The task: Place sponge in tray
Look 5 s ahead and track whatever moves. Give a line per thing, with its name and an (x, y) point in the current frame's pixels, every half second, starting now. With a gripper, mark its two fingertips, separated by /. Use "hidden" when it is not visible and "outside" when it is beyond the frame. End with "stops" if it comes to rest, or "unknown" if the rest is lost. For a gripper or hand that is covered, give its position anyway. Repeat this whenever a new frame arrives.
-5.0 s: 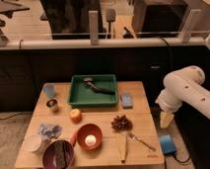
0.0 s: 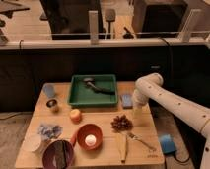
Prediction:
blue sponge: (127, 101) (126, 101) (126, 102) (125, 102) (125, 103) (124, 103) (124, 104) (123, 104) (123, 105) stops
robot's right gripper: (133, 115)/(131, 97) (133, 116)/(130, 98) (132, 117)/(130, 99) (131, 119)/(130, 101) (131, 120)/(130, 102) (130, 119)/(130, 105) (130, 114)/(129, 110) (129, 111)/(129, 110) (128, 110)/(128, 109) (127, 110)/(126, 107) (124, 109)/(123, 106)

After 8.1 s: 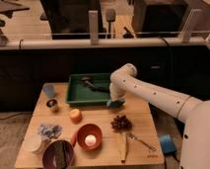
blue sponge: (116, 103) (115, 103) (115, 103) (115, 104) (114, 104) (113, 104) (113, 105) (112, 105) (112, 105) stops
robot's right gripper: (112, 98)/(111, 96) (110, 99)/(108, 95) (111, 100)/(108, 96) (110, 99)/(108, 97) (110, 100)/(108, 98) (110, 100)/(108, 99) (108, 100)/(108, 99) (108, 101)/(107, 100) (107, 102)/(105, 100) (107, 103)/(104, 100) (106, 104)/(102, 100)

